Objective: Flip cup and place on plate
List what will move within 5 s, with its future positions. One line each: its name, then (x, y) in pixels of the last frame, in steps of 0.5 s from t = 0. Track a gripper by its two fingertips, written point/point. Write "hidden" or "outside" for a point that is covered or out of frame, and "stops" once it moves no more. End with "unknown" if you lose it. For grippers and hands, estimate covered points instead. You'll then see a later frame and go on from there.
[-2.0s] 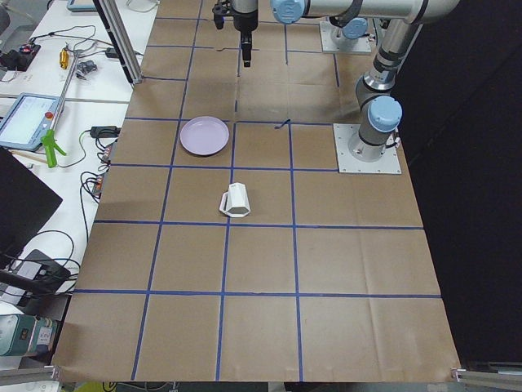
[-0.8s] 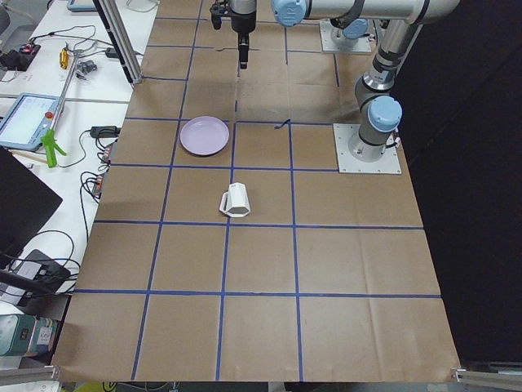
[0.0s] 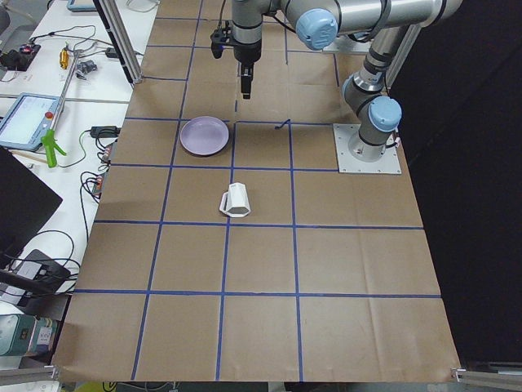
white faceted cup: (236, 201) (236, 201) (236, 201) (236, 201) (236, 201) (236, 201) (236, 201) (234, 196) (232, 190) (222, 175) (207, 151)
black two-finger gripper: (246, 98)/(246, 88) (260, 144)/(259, 132) (253, 186)/(253, 172) (247, 216)/(247, 201) (243, 216)/(244, 201) (240, 210)/(240, 196) (237, 204)/(237, 190) (235, 194)/(235, 184) (234, 184)/(234, 177) (224, 167)/(224, 162) (207, 145)/(207, 141)

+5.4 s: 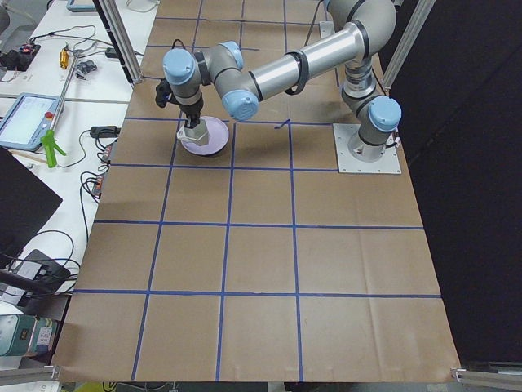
white faceted cup: (194, 132) (195, 130) (197, 129) (198, 127) (200, 126) stops
black two-finger gripper: (193, 127)/(193, 123) (195, 124)/(196, 120) (198, 121)/(199, 117) (201, 118)/(201, 114) (202, 117)/(205, 111) (203, 117)/(210, 108) (207, 105)/(218, 89) (225, 81)/(233, 65) (241, 63)/(245, 46) stops

